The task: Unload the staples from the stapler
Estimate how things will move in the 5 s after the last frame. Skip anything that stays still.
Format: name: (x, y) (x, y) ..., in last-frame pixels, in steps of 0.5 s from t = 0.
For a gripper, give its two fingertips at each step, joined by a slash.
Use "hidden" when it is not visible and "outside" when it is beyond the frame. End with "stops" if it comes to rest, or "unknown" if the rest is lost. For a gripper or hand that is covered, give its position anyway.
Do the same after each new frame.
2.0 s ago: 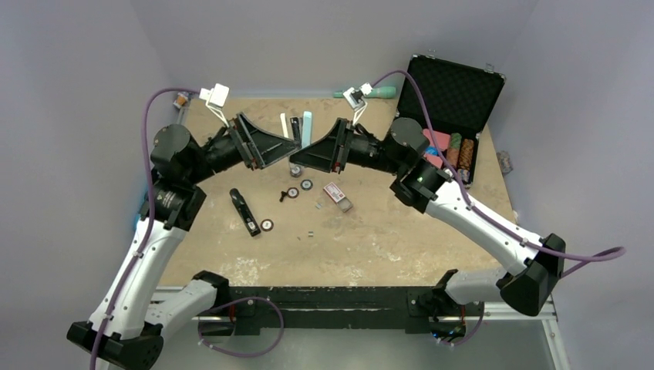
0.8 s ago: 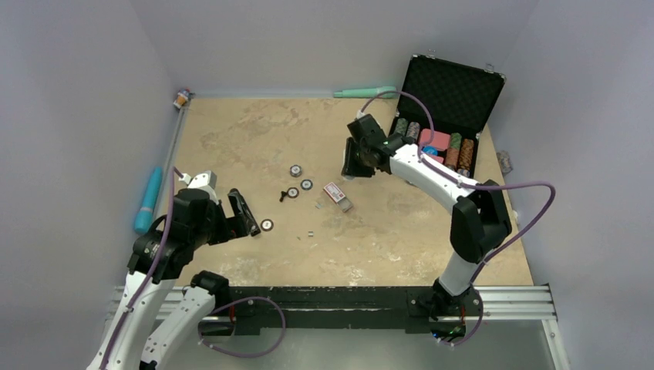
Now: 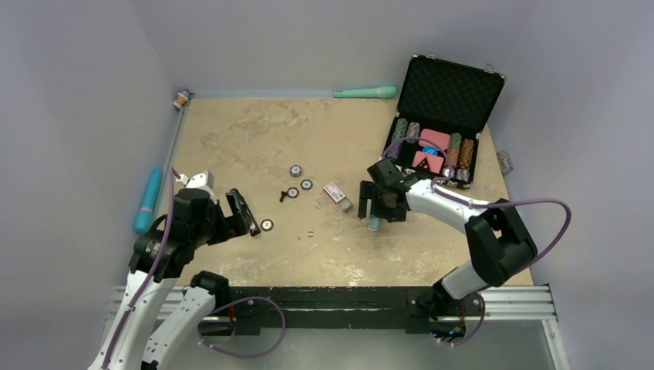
robot's left gripper: (219, 229)/(250, 221) (217, 229)/(248, 220) (217, 229)/(247, 220) (211, 229)/(243, 219) (210, 230)/(241, 219) (208, 230)/(239, 218) stops
robot's right gripper: (361, 216)/(388, 219) (359, 201)/(387, 203) (321, 191)/(347, 183) (303, 213)/(325, 203) (295, 233)/(314, 224) (303, 234)/(319, 229) (304, 230)/(316, 226) stops

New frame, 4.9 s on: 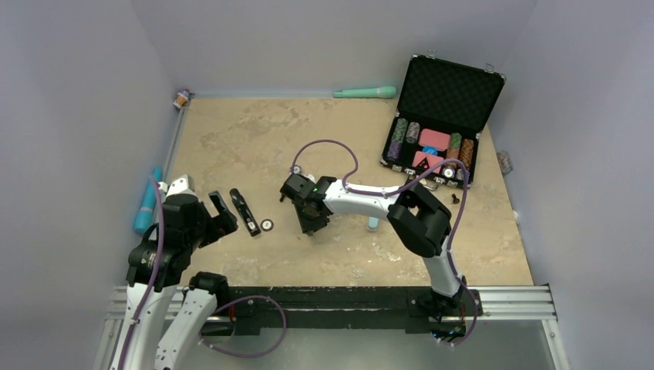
robot's right gripper: (308, 231)/(314, 230) (307, 230)/(312, 229) (307, 231)/(313, 229) (310, 230)/(313, 229) (311, 231)/(315, 229) (314, 232)/(317, 231) (316, 232)/(316, 232) (317, 220)/(317, 220) (346, 191)/(346, 191) (348, 196)/(348, 196) (347, 198)/(347, 198)

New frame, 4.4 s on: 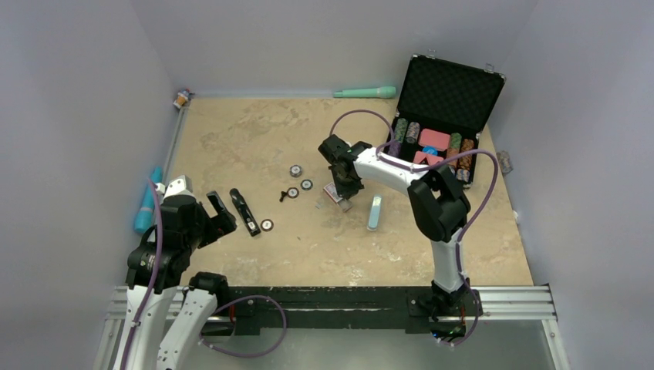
robot's right gripper: (348, 196)/(348, 196) (347, 197)/(347, 197) (343, 200)/(343, 200) (345, 203)/(345, 203) (345, 204)/(345, 204) (340, 202)/(345, 201) (335, 196)/(341, 195) (307, 212)/(315, 208) (306, 212)/(321, 202) (306, 212)/(320, 203) (313, 207)/(323, 201)

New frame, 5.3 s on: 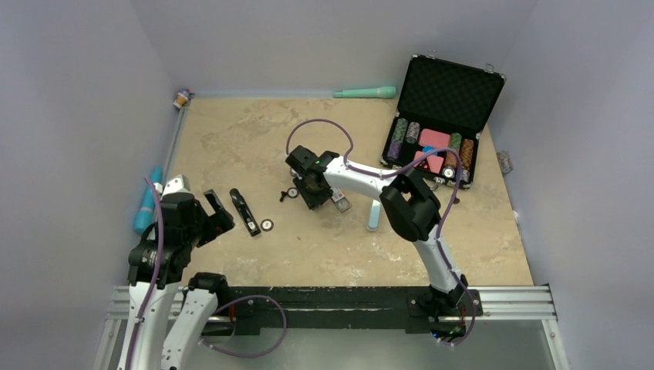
robot's right gripper: (313, 207)/(320, 203) (314, 207)/(318, 205) (314, 208)/(317, 206) (312, 200)/(315, 199) (303, 195)/(313, 190) (306, 206)/(316, 200) (301, 202)/(312, 196) (302, 202)/(311, 198) stops

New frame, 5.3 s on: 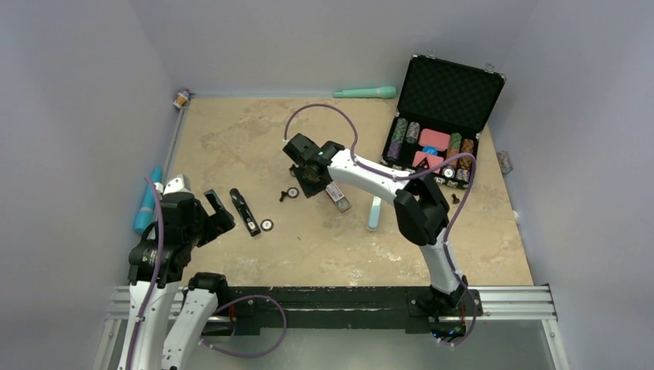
robot's left gripper: (202, 232)/(231, 216) (202, 232)/(231, 216) (203, 232)/(232, 216) (203, 232)/(232, 216) (203, 232)/(232, 217) (219, 219)/(248, 208) (260, 177)/(283, 172) (299, 165)/(310, 164) (316, 165)/(320, 164) (320, 171)/(321, 171) (325, 178)/(327, 177)
robot's right gripper: (310, 195)/(313, 194) (339, 203)/(342, 202) (344, 199)/(347, 198) (344, 200)/(348, 198) (342, 200)/(349, 197) (340, 189)/(353, 185) (347, 204)/(355, 202) (351, 210)/(353, 210) stops

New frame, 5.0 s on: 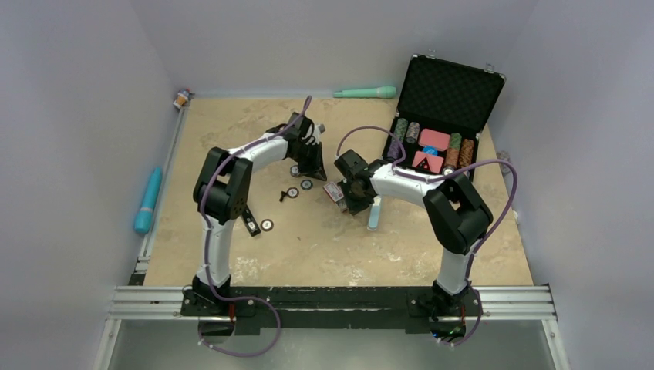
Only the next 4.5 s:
robot's left gripper: (326, 179)/(327, 179) (327, 187)/(327, 187) (326, 189)/(327, 189) (328, 196)/(329, 196) (328, 200)/(328, 200) (324, 205)/(325, 205) (323, 209)/(324, 209) (314, 211)/(315, 211) (317, 203)/(318, 203) (318, 204)/(318, 204)

